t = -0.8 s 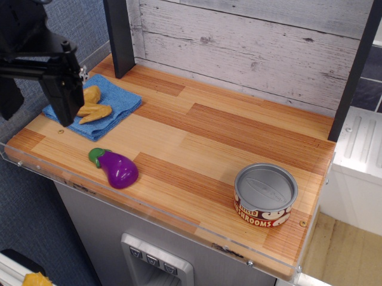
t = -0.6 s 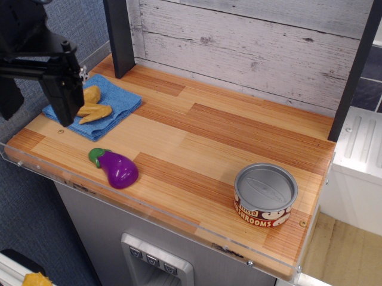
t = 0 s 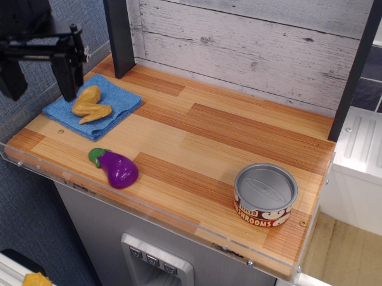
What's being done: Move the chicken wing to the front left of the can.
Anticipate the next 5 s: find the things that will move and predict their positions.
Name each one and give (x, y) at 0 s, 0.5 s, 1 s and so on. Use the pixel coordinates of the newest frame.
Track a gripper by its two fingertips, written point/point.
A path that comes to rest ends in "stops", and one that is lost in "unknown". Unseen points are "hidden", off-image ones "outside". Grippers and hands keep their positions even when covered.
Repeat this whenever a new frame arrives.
yellow toy chicken wing: (91, 105) (91, 105) (91, 105) (91, 105) (91, 105) (91, 105) (91, 105) (88, 105) (76, 98) (78, 91) (130, 105)
black robot gripper: (16, 100)/(70, 101) (30, 84)/(77, 85) (44, 78)/(85, 79) (58, 82)/(97, 85) (70, 87)/(105, 92) (72, 90)/(105, 96) (75, 91)/(107, 98) (82, 92)/(100, 97) (68, 85)/(89, 90) (69, 78)/(91, 82) (115, 91)/(141, 94)

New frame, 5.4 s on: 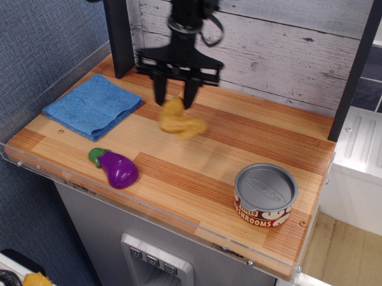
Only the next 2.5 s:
yellow toy chicken wing: (180, 120) (217, 133) (238, 139) (241, 140) (238, 140) (238, 140)
black robot gripper: (160, 105)/(187, 108) (193, 120)/(218, 120) (213, 128)/(235, 126) (212, 129)/(240, 125) (204, 126)/(241, 122) (192, 107)/(233, 104)

